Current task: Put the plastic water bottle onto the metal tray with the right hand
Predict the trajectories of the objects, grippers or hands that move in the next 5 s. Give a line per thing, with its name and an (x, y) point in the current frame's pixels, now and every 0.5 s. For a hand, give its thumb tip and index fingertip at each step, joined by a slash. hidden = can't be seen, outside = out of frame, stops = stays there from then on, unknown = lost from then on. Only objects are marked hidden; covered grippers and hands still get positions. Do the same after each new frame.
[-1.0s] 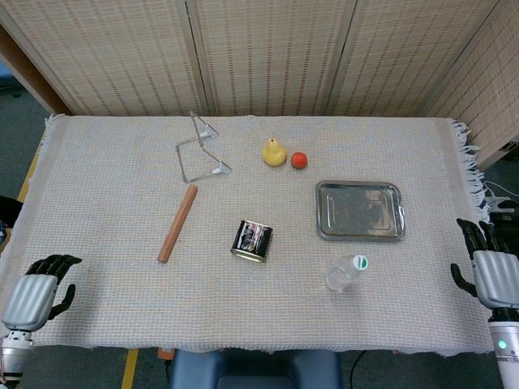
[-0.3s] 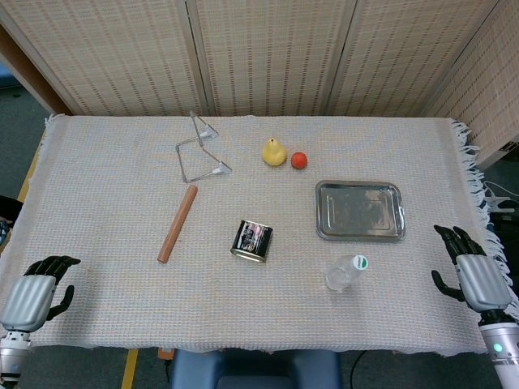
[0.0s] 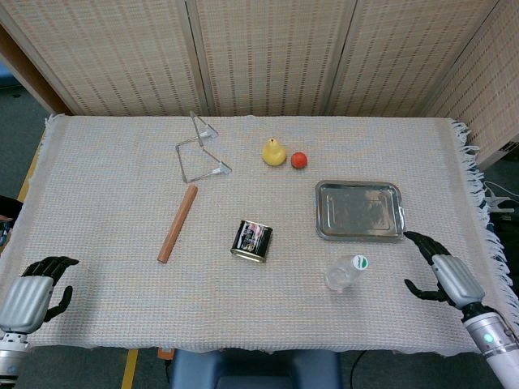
clear plastic water bottle: (345, 273) (345, 273) (341, 271) (338, 269) (340, 254) (359, 215) (345, 215) (351, 204) (366, 205) (358, 214) (355, 203)
left robot hand: (69, 288)/(78, 262) (66, 288)/(75, 261) (66, 288)/(75, 262) (68, 289)/(77, 262) (70, 289)/(79, 263) (73, 290)/(82, 264) (75, 291)/(84, 265) (75, 291)/(84, 265) (75, 291)/(84, 265) (75, 292)/(86, 266) (78, 293)/(88, 267)
right robot hand: (406, 280)/(404, 233) (363, 291)/(354, 242) (345, 283)/(336, 236) (335, 282)/(324, 246) (334, 267)/(327, 242) (358, 234)/(349, 199) (336, 226)/(332, 202) (348, 210)/(339, 190) (360, 221)/(355, 189) (348, 225)/(346, 201) (345, 212)/(345, 189)

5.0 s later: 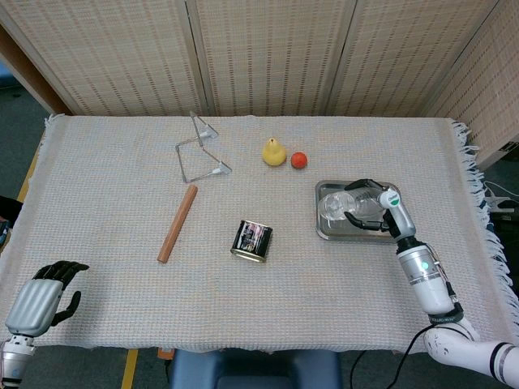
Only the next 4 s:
clear plastic water bottle: (355, 203) (362, 200) (357, 203) (352, 199) (377, 197) (380, 200) (376, 200) (372, 200) (371, 200)
left robot hand: (78, 293)/(88, 267) (80, 294)/(91, 268) (81, 294)/(92, 269) (82, 295)/(92, 269) (84, 296)/(94, 271) stops
right robot hand: (345, 212)/(345, 189) (352, 209)/(353, 186) (348, 210)/(350, 187) (341, 210)/(342, 184) (368, 204)/(371, 182) (373, 204)/(375, 186) (371, 207)/(381, 175) (376, 212)/(387, 171) (402, 229)/(410, 186)

